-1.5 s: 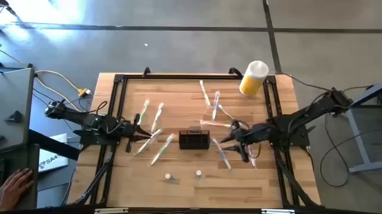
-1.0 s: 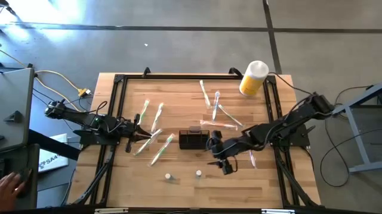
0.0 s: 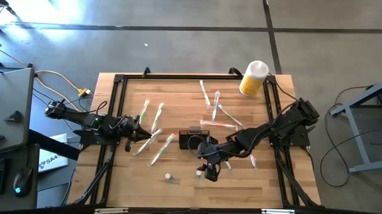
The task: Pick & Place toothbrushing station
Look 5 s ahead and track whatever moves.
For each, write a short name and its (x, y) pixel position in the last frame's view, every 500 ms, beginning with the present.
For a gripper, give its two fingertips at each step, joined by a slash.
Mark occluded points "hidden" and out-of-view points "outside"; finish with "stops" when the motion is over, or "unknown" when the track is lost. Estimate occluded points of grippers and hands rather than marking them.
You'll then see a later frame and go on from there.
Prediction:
small teal bottle with white cap: (199, 175) hidden hidden hidden hidden hidden hidden hidden hidden hidden (202, 162)
robot's right gripper: (198, 170)/(199, 159) (196, 171)/(199, 161) (195, 169)/(199, 160) (194, 174)/(199, 166) (195, 175)/(200, 167) (195, 175)/(200, 167) (196, 175)/(200, 167) (196, 174)/(200, 169) (197, 172)/(199, 170) (199, 172)/(200, 169) (200, 161)/(201, 157)

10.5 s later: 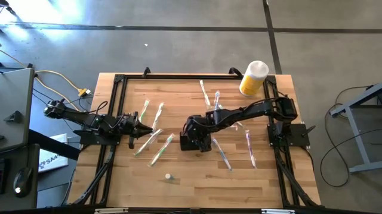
robot's left gripper: (153, 130)/(152, 131) (153, 130)/(152, 131) (153, 130)/(152, 132) (153, 131)/(151, 138) (164, 144)/(159, 154) (170, 174)/(166, 183) (171, 172)/(168, 181) stops
robot's right gripper: (194, 140)/(193, 135) (192, 141)/(191, 136) (195, 139)/(194, 133) (203, 146)/(202, 140) (209, 150)/(209, 145) (213, 160)/(213, 156) (214, 166)/(213, 161) stops

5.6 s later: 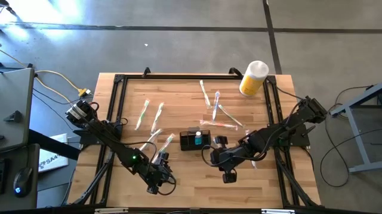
robot's left gripper: (172, 172)/(170, 180) (172, 172)/(170, 180) (171, 174)/(170, 178) (171, 174)/(170, 178) (171, 173)/(170, 177) (172, 170)/(170, 174) (181, 158)/(179, 162) (195, 145)/(194, 149) (198, 138)/(197, 142) (199, 135)/(199, 138) (199, 135)/(198, 139)
robot's right gripper: (212, 166)/(211, 162) (212, 166)/(211, 162) (212, 166)/(211, 162) (216, 164)/(215, 160) (222, 159)/(222, 155) (230, 159)/(229, 155) (232, 152)/(232, 148) (229, 147)/(229, 143) stops

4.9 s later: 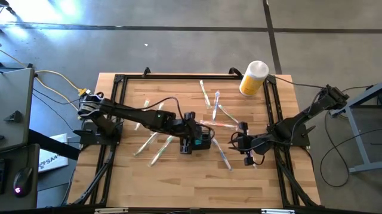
robot's left gripper: (200, 134)/(200, 137) (200, 137)/(199, 141) (200, 137)/(200, 141) (201, 139)/(201, 143) stops

